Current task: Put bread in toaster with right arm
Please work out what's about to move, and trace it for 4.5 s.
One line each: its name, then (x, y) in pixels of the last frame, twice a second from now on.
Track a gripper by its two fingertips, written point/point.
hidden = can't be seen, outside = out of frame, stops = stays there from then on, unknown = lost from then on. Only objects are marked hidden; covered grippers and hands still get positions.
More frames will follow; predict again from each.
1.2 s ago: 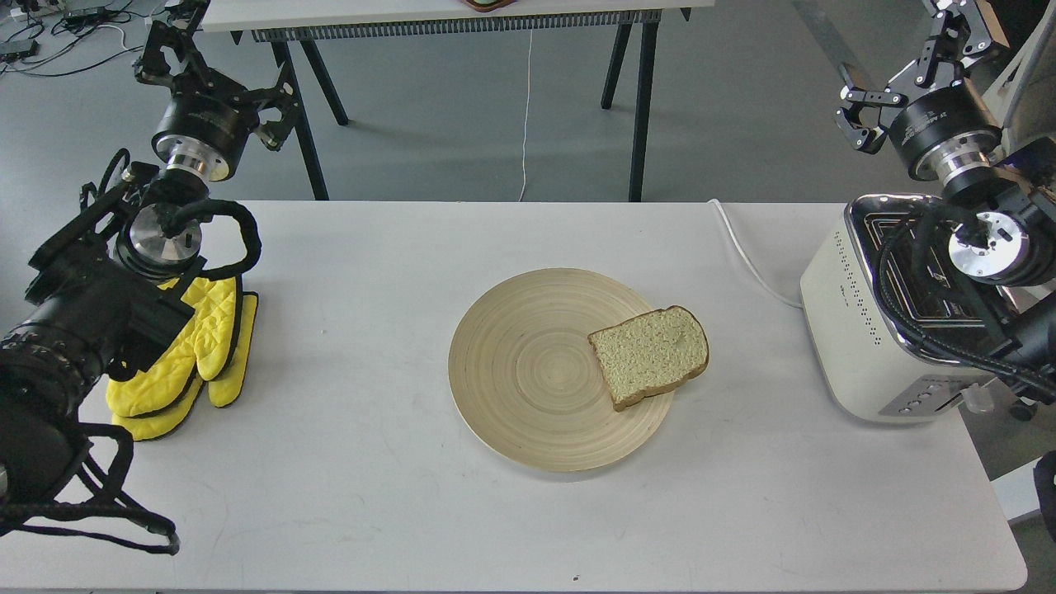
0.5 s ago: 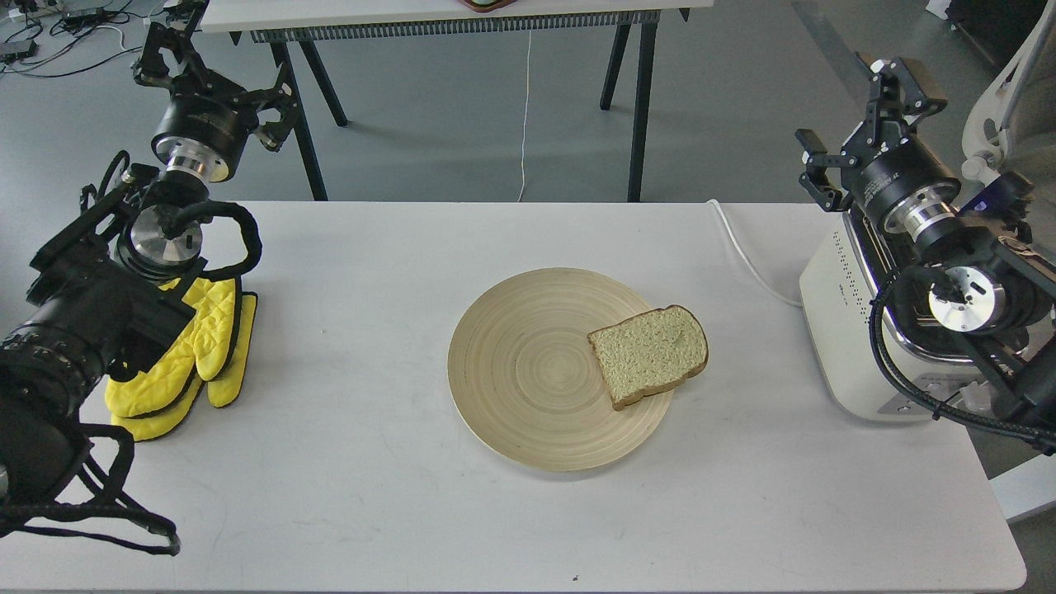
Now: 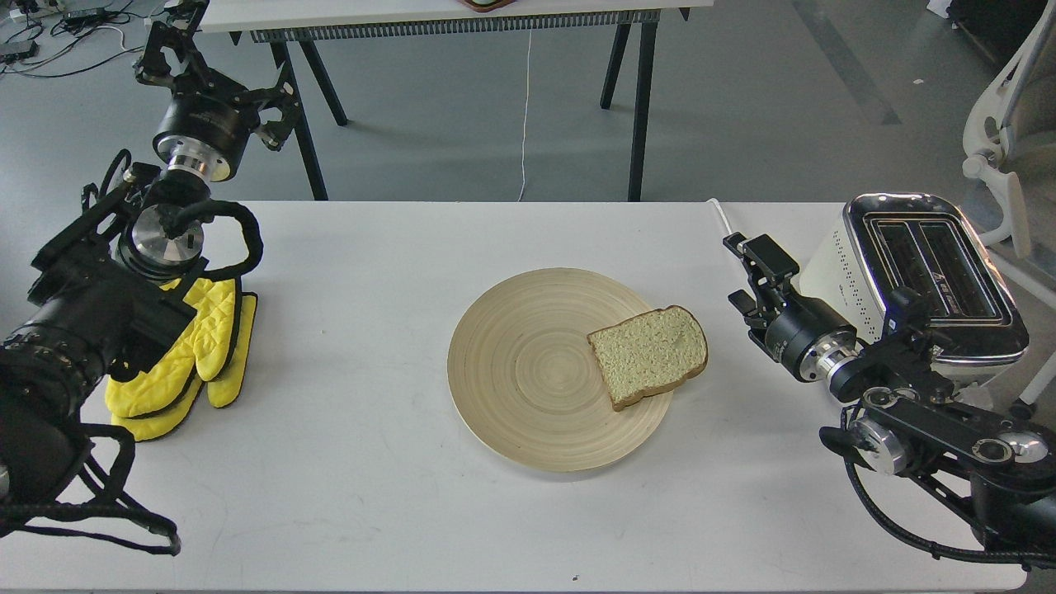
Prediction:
slice of bread: (648, 355) (648, 355) (648, 355) (759, 289) (910, 202) (981, 208) (947, 241) (911, 270) stops
robot's right gripper: (735, 239)/(739, 290) (705, 311)/(721, 344) (694, 339)/(697, 344) (719, 283)/(721, 286) (944, 154)/(946, 155) (1045, 171)/(1049, 172) (1024, 198)/(1029, 199) (939, 188)/(994, 206) outside/(941, 38) outside/(865, 47)

